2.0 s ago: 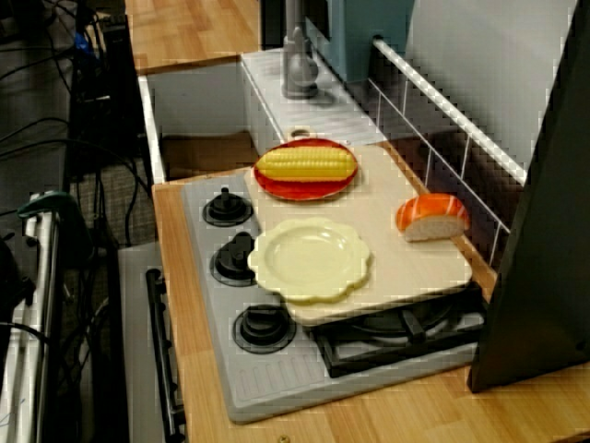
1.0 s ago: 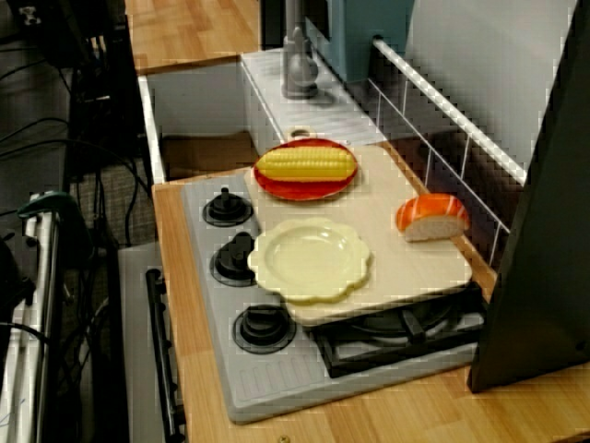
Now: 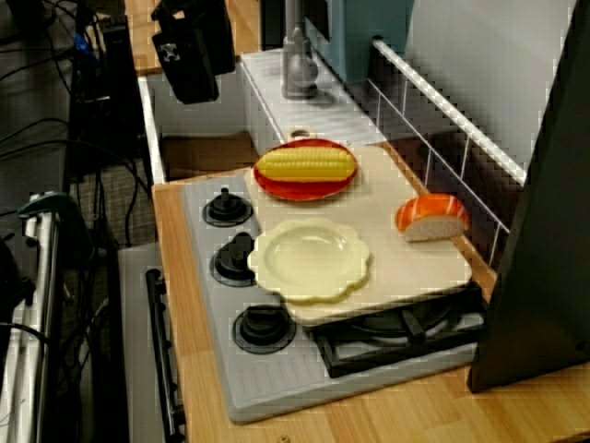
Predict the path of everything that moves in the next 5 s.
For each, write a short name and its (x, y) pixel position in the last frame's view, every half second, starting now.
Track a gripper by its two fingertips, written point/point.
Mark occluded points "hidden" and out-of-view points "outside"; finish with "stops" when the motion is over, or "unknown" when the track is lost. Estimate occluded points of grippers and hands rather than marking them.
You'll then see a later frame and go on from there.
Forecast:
black robot gripper: (200, 100)/(202, 74) (211, 104)/(212, 78) (267, 133)/(264, 104) (324, 161)/(317, 131) (380, 189)/(369, 157) (394, 199)/(383, 166) (397, 200)/(386, 167) (407, 210)/(395, 176) (417, 220)/(405, 184) (422, 225)/(409, 188) (424, 227)/(411, 190)

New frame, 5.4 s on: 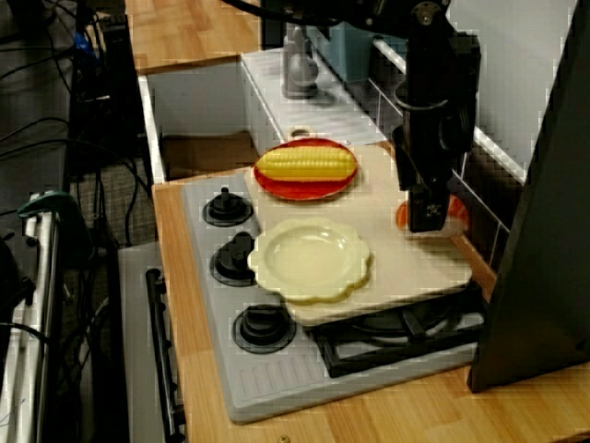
salmon sushi toy: (432, 215) (432, 215) (432, 215) (432, 215) (410, 202) (385, 180) (354, 185) (320, 199) (300, 202) (294, 202) (296, 206)
black robot gripper: (426, 229)/(412, 191) (427, 231)/(414, 195) (428, 233)/(415, 199) (429, 235)/(416, 203) (405, 222)/(395, 191) (377, 200)/(368, 170) (341, 207)/(334, 175) (305, 222)/(299, 188) (284, 224)/(279, 190) (279, 224)/(274, 191) (281, 229)/(277, 195)

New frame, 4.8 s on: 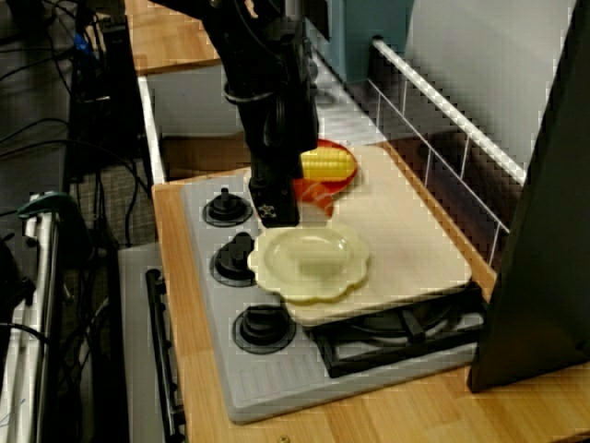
salmon sushi toy: (295, 202) (298, 213) (301, 233) (305, 252) stops
black robot gripper: (280, 225)/(276, 191) (282, 234)/(277, 199) (279, 243)/(274, 205) (276, 251)/(271, 210) (268, 225)/(263, 187) (268, 197)/(264, 163) (284, 183)/(277, 151) (289, 172)/(282, 143) (292, 169)/(286, 140) (296, 178)/(289, 148) (301, 184)/(295, 154)

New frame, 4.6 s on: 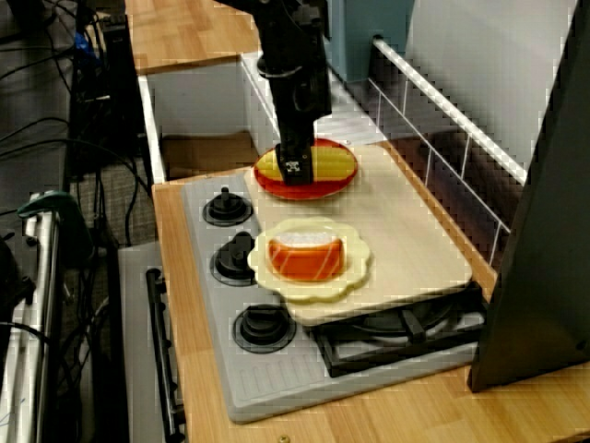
yellow corn cob toy: (307, 164) (307, 164) (307, 164) (306, 162) (306, 161) (307, 155) (322, 153) (347, 171) (366, 183) (379, 189) (379, 195)
black robot gripper: (299, 183)/(291, 152) (302, 184)/(295, 154) (304, 183)/(298, 154) (303, 179)/(297, 152) (302, 175)/(296, 150) (303, 167)/(297, 143) (317, 167)/(310, 142) (342, 187)/(333, 160) (360, 200)/(351, 172) (372, 206)/(362, 177) (370, 205)/(361, 175)

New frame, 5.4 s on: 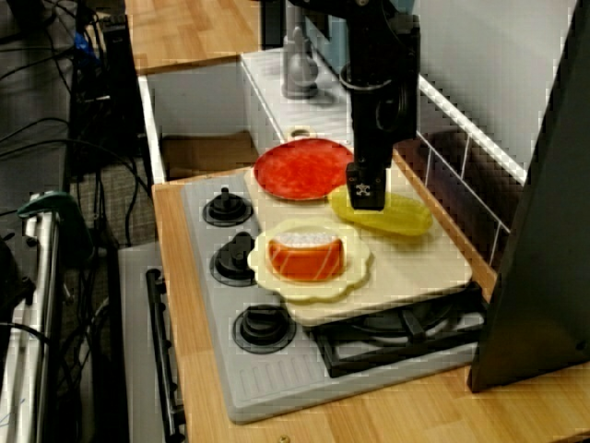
black robot gripper: (368, 208)/(359, 175) (357, 202)/(349, 169) (333, 188)/(325, 156) (306, 200)/(298, 165) (286, 221)/(279, 183) (281, 235)/(275, 195) (286, 240)/(279, 201) (292, 252)/(283, 211) (296, 272)/(288, 229) (300, 281)/(292, 241) (300, 277)/(293, 241)

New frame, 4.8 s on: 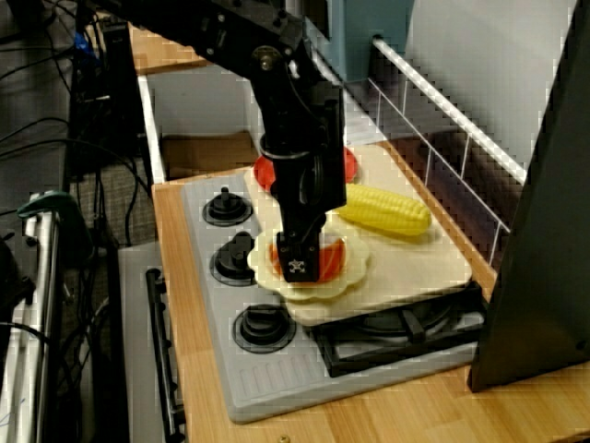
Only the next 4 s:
salmon sushi toy: (308, 257) (303, 242) (294, 192) (291, 170) (289, 161) (297, 164) (298, 169) stops
black robot gripper: (301, 280)/(294, 244) (297, 264)/(291, 229) (289, 210)/(283, 180) (289, 187)/(282, 160) (293, 174)/(283, 150) (301, 179)/(291, 154) (301, 186)/(292, 156) (302, 187)/(296, 155) (320, 174)/(316, 145)

